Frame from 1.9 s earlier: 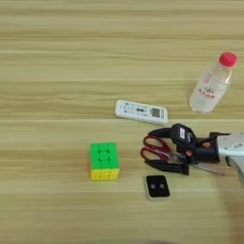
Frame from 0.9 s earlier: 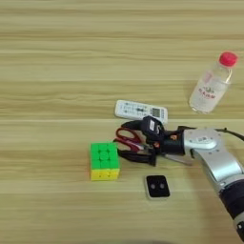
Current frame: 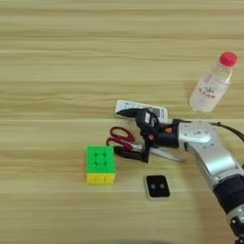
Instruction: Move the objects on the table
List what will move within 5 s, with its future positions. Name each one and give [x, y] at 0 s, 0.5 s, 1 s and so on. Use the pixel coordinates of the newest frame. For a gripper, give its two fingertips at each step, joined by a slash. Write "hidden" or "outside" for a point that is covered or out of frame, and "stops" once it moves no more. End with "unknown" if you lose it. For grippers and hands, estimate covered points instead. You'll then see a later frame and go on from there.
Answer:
white remote control: [141, 112] [141, 112] [141, 112] [141, 112] [141, 112] [139, 111] [139, 108] [160, 116] [180, 123] [177, 128] [173, 132]
black robot gripper: [108, 148]/[116, 113] [117, 122]/[132, 92] [127, 104]/[146, 79] [134, 117]/[153, 95] [134, 125]/[150, 105] [134, 121]/[146, 106] [135, 118]/[146, 102] [155, 126]/[165, 108] [175, 134]/[185, 114] [172, 138]/[181, 118] [168, 143]/[177, 122]

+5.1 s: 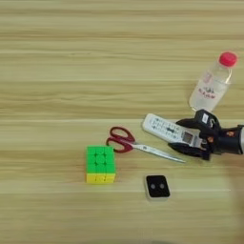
clear water bottle with red cap: [212, 84] [212, 84] [212, 84] [212, 84] [212, 84] [212, 84] [209, 84] [200, 85] [152, 82] [107, 84] [72, 99]
black robot gripper: [168, 144]/[176, 123] [164, 136]/[176, 106] [154, 92]/[172, 61] [184, 54]/[208, 29] [206, 30]/[235, 11] [198, 66]/[225, 46] [190, 80]/[212, 61] [183, 83]/[196, 69] [135, 83]/[148, 67] [91, 87]/[103, 70] [55, 106]/[66, 83]

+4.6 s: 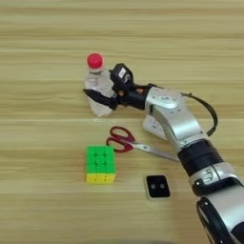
clear water bottle with red cap: [99, 86] [65, 103] [51, 123] [51, 124] [51, 125] stops
black robot gripper: [83, 90]/[95, 72] [48, 111]/[59, 86] [32, 132]/[43, 104] [33, 133]/[44, 105] [33, 134]/[45, 106] [34, 143]/[49, 103] [26, 127]/[41, 87] [24, 109]/[41, 64] [105, 64]/[126, 30] [147, 84]/[168, 57] [154, 121]/[169, 94]

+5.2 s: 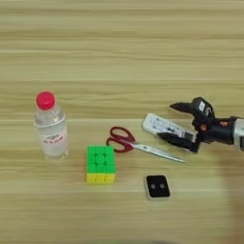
white remote control: [172, 133] [173, 132] [172, 131] [175, 124] [181, 106] [191, 89] [192, 98] [190, 101] stops
black robot gripper: [157, 134]/[170, 106] [157, 143]/[169, 115] [157, 141]/[167, 117] [161, 130]/[170, 112] [168, 112]/[179, 95] [176, 92]/[190, 79] [177, 99]/[192, 86] [173, 101]/[192, 87] [161, 92]/[184, 71] [132, 104]/[150, 75] [117, 136]/[128, 101]

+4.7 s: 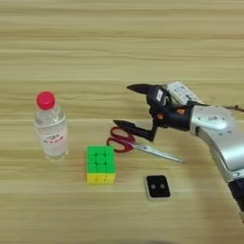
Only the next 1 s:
black robot gripper: [113, 121]/[127, 87] [119, 149]/[128, 114] [116, 155]/[124, 122]

